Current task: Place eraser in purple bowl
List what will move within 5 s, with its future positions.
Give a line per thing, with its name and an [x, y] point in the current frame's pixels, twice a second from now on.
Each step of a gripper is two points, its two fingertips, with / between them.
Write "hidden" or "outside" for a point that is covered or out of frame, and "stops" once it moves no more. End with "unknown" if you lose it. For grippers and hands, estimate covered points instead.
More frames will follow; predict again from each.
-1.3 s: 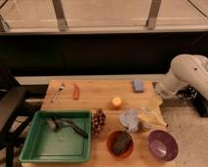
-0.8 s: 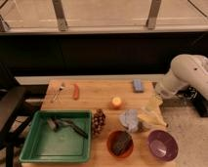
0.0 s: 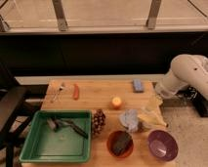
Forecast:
robot's right gripper: [147, 111]/[153, 94] [147, 111]/[153, 94] [147, 110]/[152, 94] [142, 116]/[140, 97] [140, 131]/[130, 110] [140, 136]/[127, 115] [138, 138]/[124, 118] [131, 147]/[114, 131] [132, 150]/[116, 133] [135, 150]/[120, 133] [130, 144]/[125, 138]

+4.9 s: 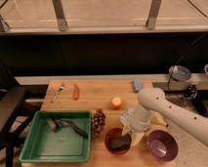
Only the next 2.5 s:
black eraser: [121, 142] [132, 140] [144, 137] [156, 135] [169, 140] [171, 143]
robot's right gripper: [131, 146]/[124, 137] [130, 138]/[129, 137] [147, 133]/[146, 131] [166, 138]/[163, 133] [186, 154]/[176, 133] [182, 157]/[173, 136]

